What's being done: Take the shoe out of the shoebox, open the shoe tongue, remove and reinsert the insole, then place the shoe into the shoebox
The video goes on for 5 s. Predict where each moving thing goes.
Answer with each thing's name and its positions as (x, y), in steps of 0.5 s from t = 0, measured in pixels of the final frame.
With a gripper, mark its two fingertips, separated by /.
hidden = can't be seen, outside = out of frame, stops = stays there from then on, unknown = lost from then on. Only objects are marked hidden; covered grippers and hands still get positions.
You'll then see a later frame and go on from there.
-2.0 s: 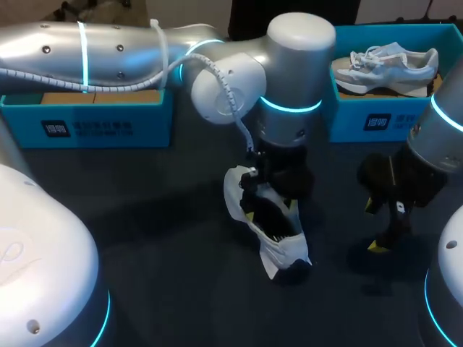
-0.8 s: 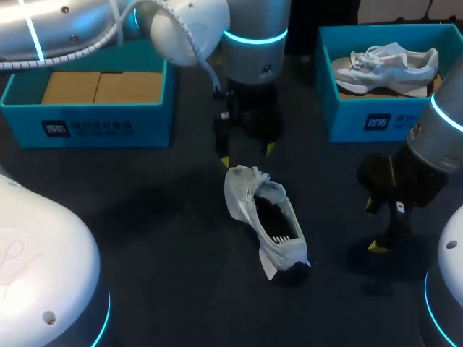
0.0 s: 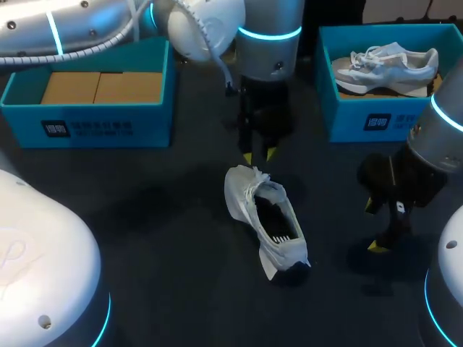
robot's left gripper: (264, 157)/(249, 161) (272, 178)/(259, 182) (278, 201)/(266, 203) (273, 184)/(265, 186) (271, 201)/(261, 204) (276, 201)/(265, 204) (276, 193)/(248, 211) (276, 193)/(244, 215) (273, 202)/(258, 236) (287, 222)/(282, 258) (294, 237)/(299, 274)
robot's right gripper: (373, 250)/(370, 215) (373, 250)/(370, 215) (373, 250)/(370, 215) (373, 250)/(370, 215) (373, 250)/(370, 215) (373, 250)/(370, 215) (373, 250)/(370, 216) (373, 250)/(370, 215) (385, 243)/(379, 209) (432, 240)/(421, 205) (440, 243)/(428, 208)

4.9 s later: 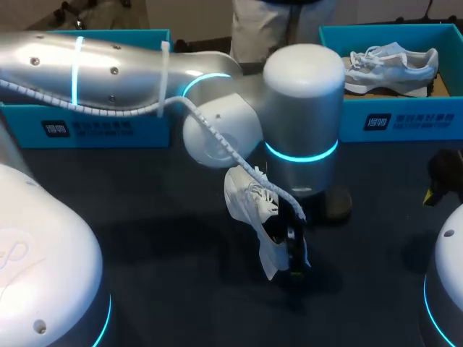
white sneaker with black logo: (268, 224) (268, 224) (268, 224) (269, 224) (270, 216) (267, 189) (246, 138) (191, 60) (143, 32) (117, 21) (100, 16)
robot's left gripper: (293, 234)/(297, 271) (292, 240)/(301, 277) (290, 243)/(301, 279) (292, 255)/(302, 280) (294, 264)/(297, 273) (283, 242)/(284, 249) (249, 182)/(248, 188) (185, 96)/(183, 102) (126, 62)/(124, 66) (111, 56)/(109, 60) (64, 38)/(62, 43)

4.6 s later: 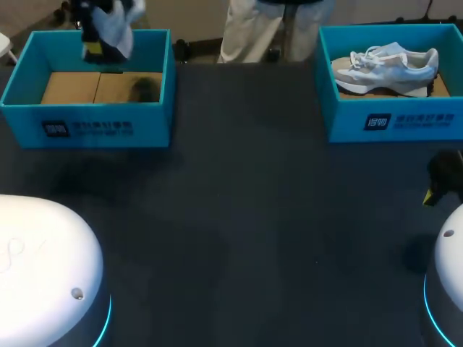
white sneaker with black logo: (114, 19) (96, 16) (79, 12) (82, 20) (83, 27) (76, 40) (81, 49) (85, 57) (89, 68) (89, 76) (90, 80)
robot's left gripper: (99, 48)/(97, 53) (59, 38)/(56, 41) (36, 32)/(29, 35) (26, 33)/(18, 34) (20, 31)/(12, 31) (10, 39)/(3, 38) (19, 50)/(11, 49) (27, 57)/(19, 56) (32, 68)/(25, 67) (32, 78)/(25, 77) (32, 81)/(25, 80)

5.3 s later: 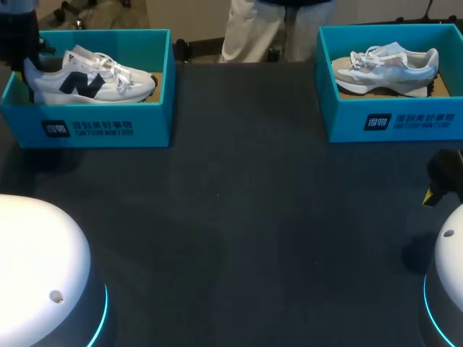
white sneaker with black logo: (90, 80) (92, 82) (94, 88) (96, 94) (97, 98) (97, 100) (98, 103) stops
robot's left gripper: (32, 81)/(25, 80) (35, 83)/(28, 82) (40, 88)/(33, 87) (41, 95)/(34, 94) (41, 100)/(34, 99) (43, 104)/(37, 102) (47, 107)/(41, 106) (48, 109)/(42, 108) (50, 111)/(39, 109) (58, 106)/(32, 102) (55, 88)/(21, 84)

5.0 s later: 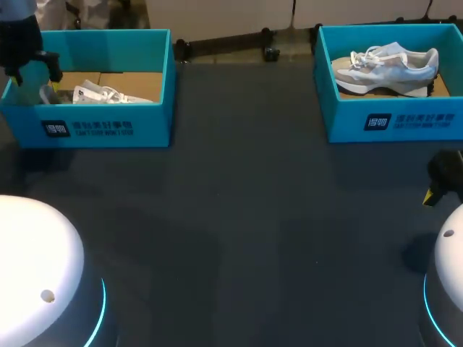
robot's left gripper: (55, 88)/(21, 84) (42, 82)/(5, 77) (31, 87)/outside (29, 91)/outside stops
robot's right gripper: (440, 243)/(428, 208) (440, 243)/(428, 208) (440, 243)/(428, 208) (441, 235)/(432, 200) (431, 179)/(442, 154) (429, 132)/(451, 113) (432, 132)/(456, 114) (426, 91)/(458, 77) (421, 77)/(454, 68) (421, 64)/(456, 55) (413, 58)/(447, 48)

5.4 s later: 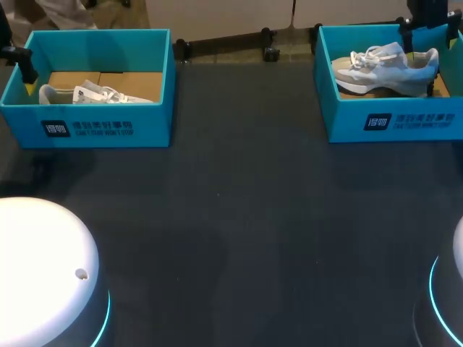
white and beige sneaker: (386, 72) (386, 72) (386, 72) (386, 72) (386, 72) (386, 72) (385, 72) (388, 62) (394, 46) (399, 28) (404, 9)
robot's right gripper: (413, 58)/(447, 48) (417, 60)/(450, 51) (419, 64)/(450, 57) (421, 70)/(446, 65) (421, 76)/(445, 72) (421, 79)/(443, 77) (429, 79)/(436, 79) (434, 69)/(440, 68) (444, 52)/(451, 51) (456, 27)/(462, 26) outside

